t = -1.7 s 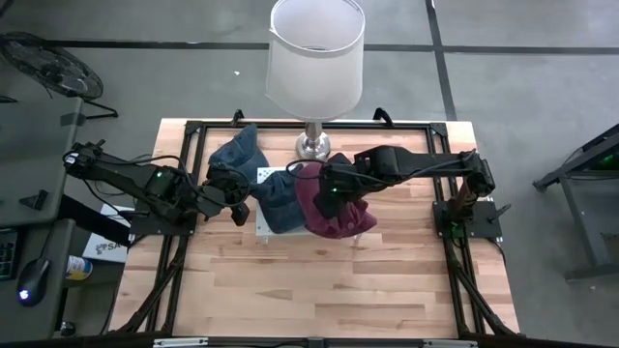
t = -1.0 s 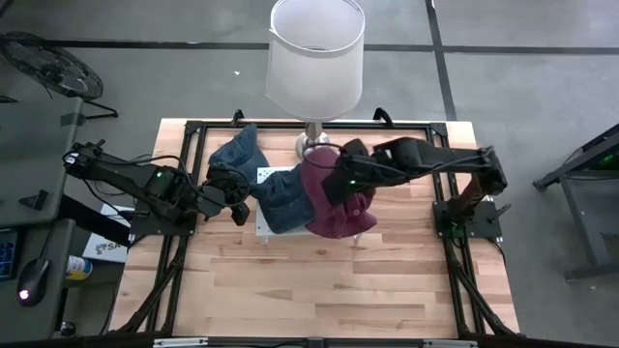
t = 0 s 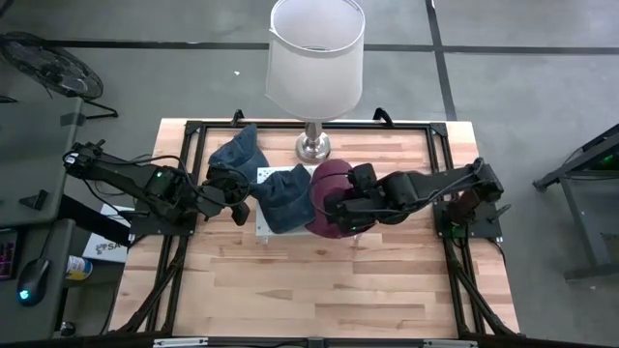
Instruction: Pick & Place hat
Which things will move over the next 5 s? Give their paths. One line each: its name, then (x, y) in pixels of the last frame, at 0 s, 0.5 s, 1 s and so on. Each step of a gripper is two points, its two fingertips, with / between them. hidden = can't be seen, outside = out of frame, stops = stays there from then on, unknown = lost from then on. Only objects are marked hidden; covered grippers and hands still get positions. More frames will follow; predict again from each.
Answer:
robot's left gripper: (256, 188)/(256, 188) (256, 188)/(256, 188) (256, 188)/(256, 188) (256, 189)/(256, 189) (256, 189)/(256, 189) (256, 189)/(256, 189) (256, 189)/(256, 189) (256, 189)/(256, 189) (257, 192)/(257, 192) (255, 185)/(255, 185) (243, 172)/(243, 172)
robot's right gripper: (349, 192)/(349, 192) (346, 195)/(346, 195) (346, 201)/(346, 201) (345, 196)/(345, 196) (342, 191)/(342, 191) (340, 198)/(340, 198) (338, 198)/(345, 196) (318, 202)/(323, 197) (309, 207)/(309, 207) (318, 199)/(318, 199) (336, 195)/(336, 195)

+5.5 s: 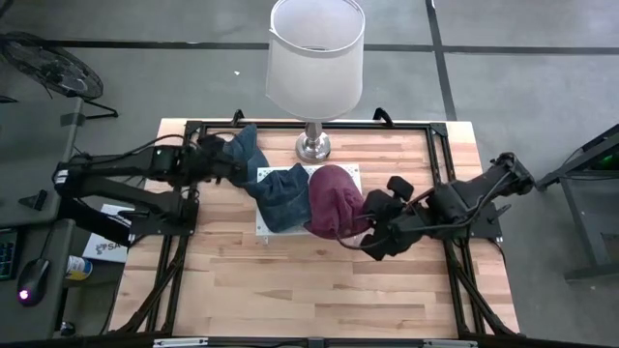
robot's left gripper: (239, 158)/(239, 158) (234, 150)/(238, 150) (234, 149)/(242, 149) (232, 145)/(239, 145) (237, 140)/(247, 139) (235, 144)/(249, 142) (234, 147)/(248, 145) (234, 153)/(249, 151) (232, 158)/(247, 158) (236, 157)/(241, 157) (239, 157)/(239, 157)
robot's right gripper: (362, 213)/(362, 213) (384, 219)/(384, 219) (390, 226)/(391, 223) (389, 228)/(390, 225) (386, 222)/(387, 220) (384, 214)/(385, 212) stops

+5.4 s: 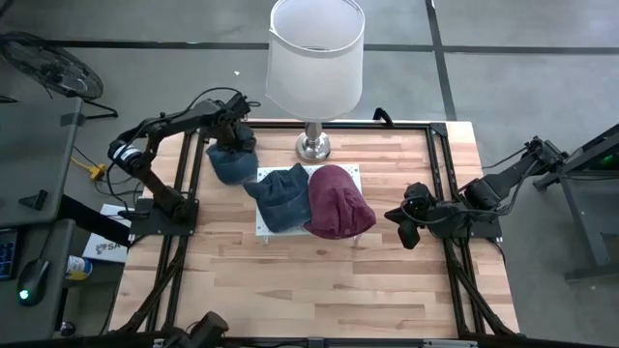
blue cap: (233, 156) (230, 156) (227, 158) (224, 162) (221, 166) (224, 165) (231, 158) (235, 154) (239, 154) (253, 164) (269, 180)
robot's left gripper: (236, 149)/(236, 149) (232, 149)/(233, 149) (228, 151)/(228, 151) (224, 156)/(224, 156) (222, 160)/(222, 160) (216, 159)/(217, 159) (229, 150)/(229, 150) (233, 151)/(233, 151) (232, 140)/(232, 140) (245, 158)/(245, 158) (269, 179)/(270, 179)

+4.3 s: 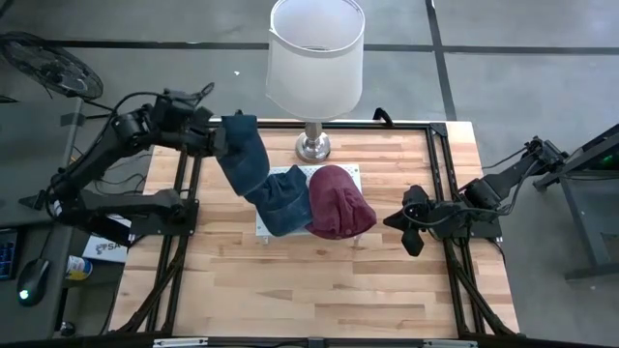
blue cap: (243, 155) (268, 177) (270, 184) (275, 196) (274, 194) (273, 191) (275, 193) stops
robot's left gripper: (237, 148)/(238, 148) (262, 170)/(263, 170) (273, 184)/(273, 184) (275, 192)/(275, 192) (273, 189)/(273, 189) (279, 190)/(280, 190) (283, 188)/(283, 188) stops

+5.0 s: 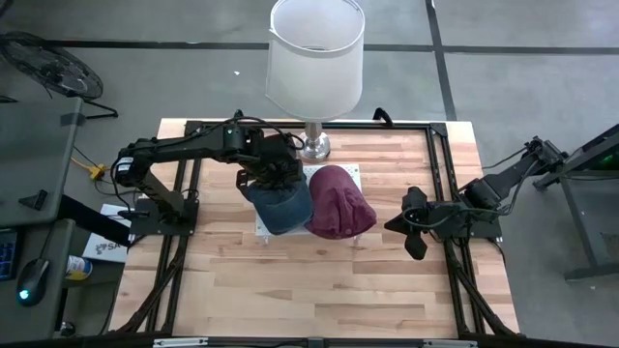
robot's left gripper: (284, 186)/(285, 185) (281, 187)/(287, 186) (279, 187)/(286, 186) (273, 180)/(280, 179) (271, 168)/(277, 169) (256, 143)/(261, 146) (242, 137)/(247, 142) (234, 139)/(238, 145) (230, 154)/(233, 159) (234, 165)/(236, 170) (225, 165)/(227, 169)
robot's right gripper: (384, 227)/(385, 226) (385, 227)/(385, 227) (385, 228)/(385, 228) (385, 228)/(385, 228) (385, 228)/(385, 228) (385, 226)/(385, 225) (390, 217)/(390, 216) (394, 193)/(394, 192) (395, 180)/(395, 180) (372, 191)/(372, 190) (345, 191)/(345, 190)

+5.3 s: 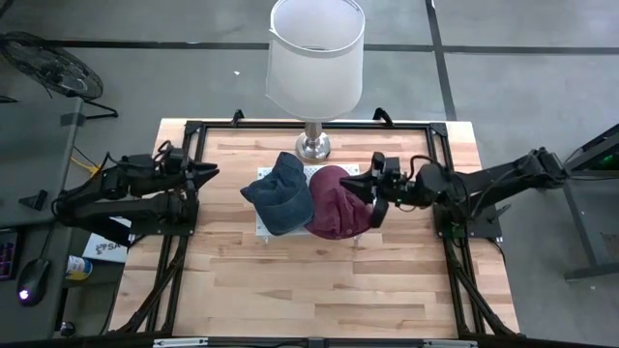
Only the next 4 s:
robot's left gripper: (218, 165)/(219, 169) (226, 171)/(227, 176) (230, 174)/(232, 178) (238, 175)/(240, 178) (236, 175)/(239, 178) (240, 177)/(242, 182) (245, 186)/(245, 192) stops
robot's right gripper: (339, 184)/(339, 183) (353, 179)/(353, 179) (382, 176)/(382, 175) (388, 184)/(387, 183) (393, 190)/(393, 189) (392, 196)/(391, 195) stops

